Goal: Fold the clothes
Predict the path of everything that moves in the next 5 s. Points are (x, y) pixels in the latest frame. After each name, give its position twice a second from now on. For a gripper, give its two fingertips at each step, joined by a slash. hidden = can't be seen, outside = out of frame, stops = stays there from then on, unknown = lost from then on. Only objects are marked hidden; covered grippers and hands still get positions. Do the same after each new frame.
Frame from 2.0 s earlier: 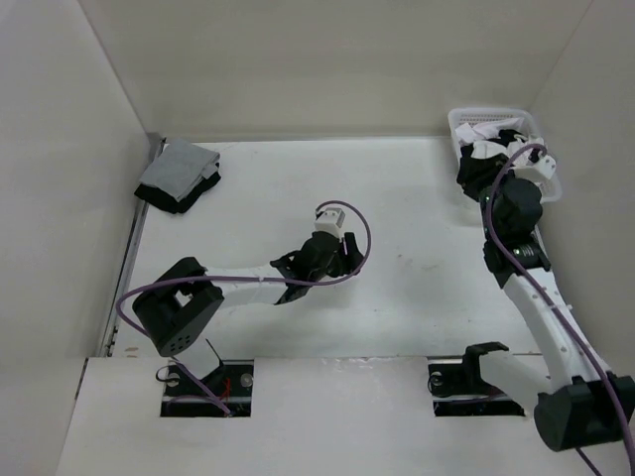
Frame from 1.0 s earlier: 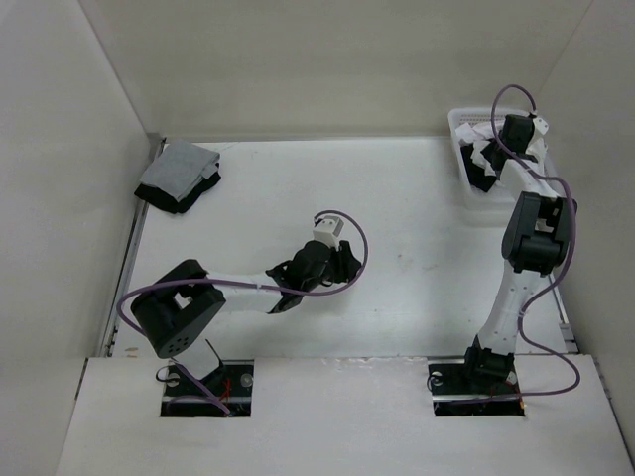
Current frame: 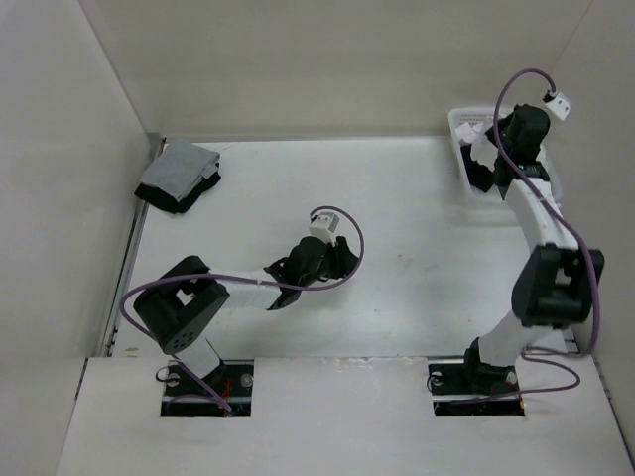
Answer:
white tank top: (504, 149) (375, 185) (353, 210) (306, 250) (307, 264) (308, 270) (308, 270) (308, 269) (307, 263) (307, 256) (305, 252)
robot's left gripper: (347, 257)/(359, 259) (294, 220)/(305, 217) (264, 225)/(274, 220) (262, 218)/(270, 213) (255, 257)/(263, 251) (260, 294)/(266, 292) (260, 322)/(270, 318) (264, 327)/(273, 323) (273, 317)/(276, 316) (268, 263)/(270, 262) (280, 239)/(282, 238)
robot's right gripper: (499, 120)/(499, 120) (433, 92)/(433, 92) (342, 167)/(342, 167) (329, 239)/(331, 238) (364, 276)/(366, 276) (336, 269)/(347, 269) (331, 261)/(341, 263) (330, 258)/(340, 260) (333, 253)/(342, 255) (326, 239)/(334, 244) (335, 232)/(335, 232)

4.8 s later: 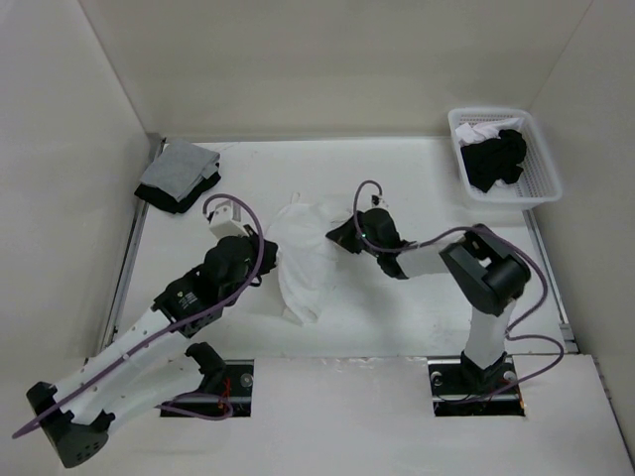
white tank top: (307, 253) (302, 251) (298, 250) (296, 249) (296, 249) (296, 247) (306, 235) (313, 219) (313, 168) (310, 181) (307, 250)
robot's left gripper: (273, 244)/(276, 243) (277, 226)/(280, 226) (249, 245)/(252, 244) (237, 253)/(239, 251) (242, 253)/(244, 251) (241, 251)/(243, 249) (194, 185)/(195, 183) (203, 161)/(205, 160) (234, 131)/(236, 129) (244, 205)/(246, 203) (254, 268)/(255, 267)
robot's right gripper: (329, 233)/(329, 233) (369, 199)/(369, 199) (336, 185)/(347, 188) (343, 277)/(351, 277) (333, 282)/(338, 283) (335, 284)/(335, 284) (410, 193)/(410, 193) (400, 155)/(400, 155) (384, 110)/(384, 110) (378, 195)/(378, 195) (371, 305)/(371, 305)

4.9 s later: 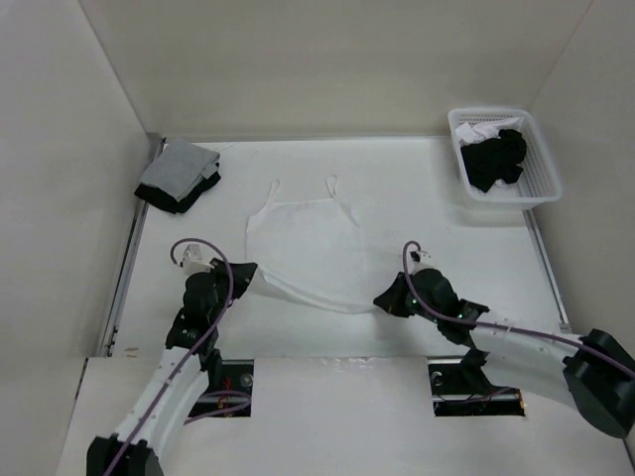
white tank top: (308, 253) (306, 241) (305, 230) (304, 218) (304, 217) (304, 217) (304, 217) (304, 217) (304, 222) (313, 261) (320, 261)
robot's left gripper: (252, 265)/(254, 263) (241, 268)/(242, 266) (236, 210)/(238, 208) (233, 188)/(238, 179) (236, 253)/(242, 245) (245, 250)/(248, 245) (245, 249)/(247, 247) (246, 249)/(247, 247) (242, 230)/(243, 228) (235, 220)/(236, 219) (254, 223)/(255, 221)
robot's right gripper: (374, 300)/(374, 300) (372, 292)/(372, 292) (367, 192)/(367, 192) (351, 174)/(359, 179) (368, 227)/(368, 227) (366, 230)/(372, 233) (366, 237)/(371, 241) (362, 238)/(362, 239) (370, 228)/(370, 228) (393, 226)/(393, 226) (381, 214)/(381, 214)

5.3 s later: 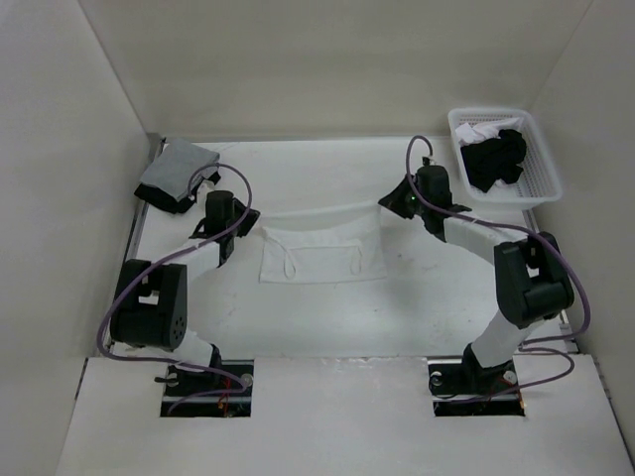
robot's left gripper: (256, 214)/(257, 212) (254, 227)/(256, 225) (254, 255)/(255, 253) (251, 251)/(256, 246) (259, 249)/(263, 244) (261, 245)/(265, 241) (277, 247)/(281, 243) (264, 238)/(268, 234) (269, 245)/(273, 241) (264, 260)/(270, 255) (247, 269)/(260, 261)
robot's right gripper: (380, 202)/(380, 202) (382, 233)/(382, 233) (382, 261)/(382, 261) (375, 253)/(385, 257) (373, 247)/(380, 251) (386, 249)/(386, 249) (366, 224)/(366, 224) (298, 237)/(302, 237) (307, 250)/(307, 250) (382, 243)/(385, 243) (403, 244)/(415, 249)

